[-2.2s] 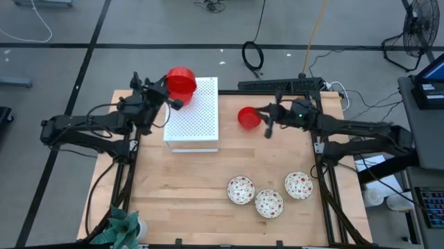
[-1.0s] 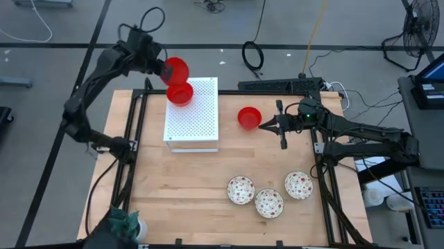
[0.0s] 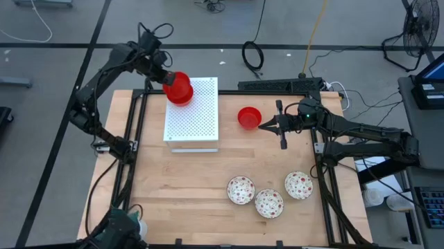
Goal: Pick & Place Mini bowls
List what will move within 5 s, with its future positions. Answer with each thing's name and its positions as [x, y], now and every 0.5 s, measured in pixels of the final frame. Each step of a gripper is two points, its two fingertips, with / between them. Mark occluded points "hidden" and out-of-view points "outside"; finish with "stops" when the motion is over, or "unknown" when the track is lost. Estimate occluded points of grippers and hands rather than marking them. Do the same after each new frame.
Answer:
robot's left gripper: [168, 81]/[168, 81] [169, 82]/[169, 82] [168, 82]/[168, 82] [168, 82]/[169, 82] [169, 81]/[174, 84] [169, 73]/[175, 77] [184, 79]/[184, 79] [179, 83]/[179, 83] [179, 81]/[179, 81] [183, 94]/[183, 94] [195, 120]/[195, 120]

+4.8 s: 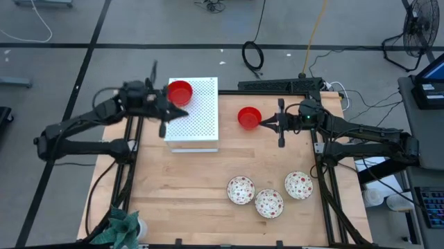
red mini bowl: [249, 118] [249, 118] [249, 118] [249, 118] [249, 116] [249, 116] [249, 116] [252, 117] [256, 118] [256, 118] [258, 121]
robot's left gripper: [190, 114]/[190, 114] [191, 118]/[191, 118] [193, 116]/[195, 123] [198, 114]/[201, 123] stops
robot's right gripper: [259, 123]/[259, 123] [260, 113]/[260, 113] [258, 111]/[265, 104] [254, 119]/[261, 113] [259, 117]/[267, 112] [254, 116]/[261, 110] [255, 118]/[261, 112] [262, 116]/[268, 110] [263, 117]/[270, 112] [263, 118]/[268, 115] [265, 117]/[265, 116]

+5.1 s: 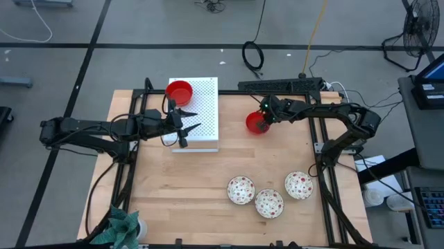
red mini bowl: [258, 122] [253, 119] [246, 114] [243, 108] [243, 105] [244, 105] [240, 103] [227, 98] [214, 92] [195, 86] [176, 83]
robot's left gripper: [199, 114]/[201, 123] [199, 114]/[201, 123] [198, 114]/[201, 123] [208, 116]/[210, 125] [218, 110]/[222, 119] [231, 111]/[235, 120] [228, 101]/[233, 109] [227, 100]/[231, 106] [218, 94]/[218, 94] [167, 68]/[167, 68] [169, 79]/[169, 79]
robot's right gripper: [265, 117]/[265, 116] [258, 110]/[258, 110] [255, 103]/[255, 103] [244, 105]/[244, 105] [257, 102]/[257, 102] [255, 105]/[255, 105] [254, 105]/[254, 105] [253, 106]/[253, 106] [248, 111]/[250, 109] [254, 103]/[261, 99] [259, 100]/[265, 96]

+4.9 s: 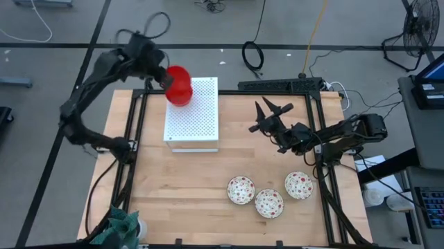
red mini bowl: [176, 81] [175, 87] [176, 90] stops
robot's left gripper: [168, 74]/[168, 74] [166, 81]/[166, 81] [165, 81]/[167, 83] [163, 68]/[167, 71] [177, 74]/[177, 74] [172, 73]/[173, 73] [170, 74]/[170, 74] [168, 83]/[168, 83] [181, 92]/[181, 92] [186, 95]/[186, 95] [181, 88]/[181, 89]

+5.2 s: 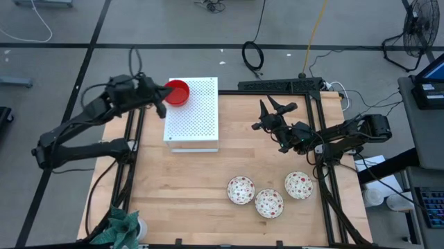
red mini bowl: [177, 93] [176, 93] [176, 93] [178, 92] [179, 90] [181, 87] stops
red mini bowl: [177, 95] [177, 95] [177, 95] [178, 94] [179, 91] [181, 89] stops
red mini bowl: [176, 92] [176, 92] [176, 92] [177, 91] [179, 89] [181, 87] stops
robot's left gripper: [174, 87]/[174, 87] [166, 94]/[167, 97] [164, 108]/[165, 109] [173, 107]/[174, 107] [176, 102]/[177, 103] [175, 97]/[177, 98] [172, 95]/[174, 95] [171, 93]/[172, 94] [172, 92]/[173, 94] [185, 124]/[185, 125] [184, 130]/[184, 131]
robot's right gripper: [261, 99]/[267, 96] [259, 101]/[265, 97] [259, 102]/[265, 98] [259, 102]/[265, 98] [259, 102]/[265, 98] [259, 102]/[265, 98] [259, 102]/[265, 98] [259, 102]/[265, 98] [258, 102]/[264, 98] [250, 132]/[254, 127] [256, 202]/[255, 195]

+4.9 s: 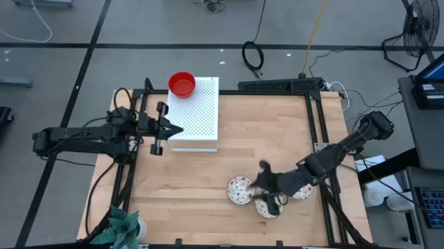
white floral bowl: [298, 185] [298, 185] [298, 185] [301, 181] [301, 182] [299, 184] [296, 186] [294, 188] [292, 190] [291, 191] [285, 180]
robot's left gripper: [183, 129]/[183, 130] [192, 137]/[190, 145] [197, 136]/[195, 149] stops
robot's right gripper: [248, 195]/[247, 187] [306, 176]/[310, 171] [306, 177]/[310, 172] [301, 180]/[305, 176] [295, 185]/[299, 181] [290, 189]/[293, 185] [301, 179]/[305, 176] [300, 180]/[304, 177] [298, 181]/[302, 178] [300, 181]/[301, 180] [297, 171]/[297, 171]

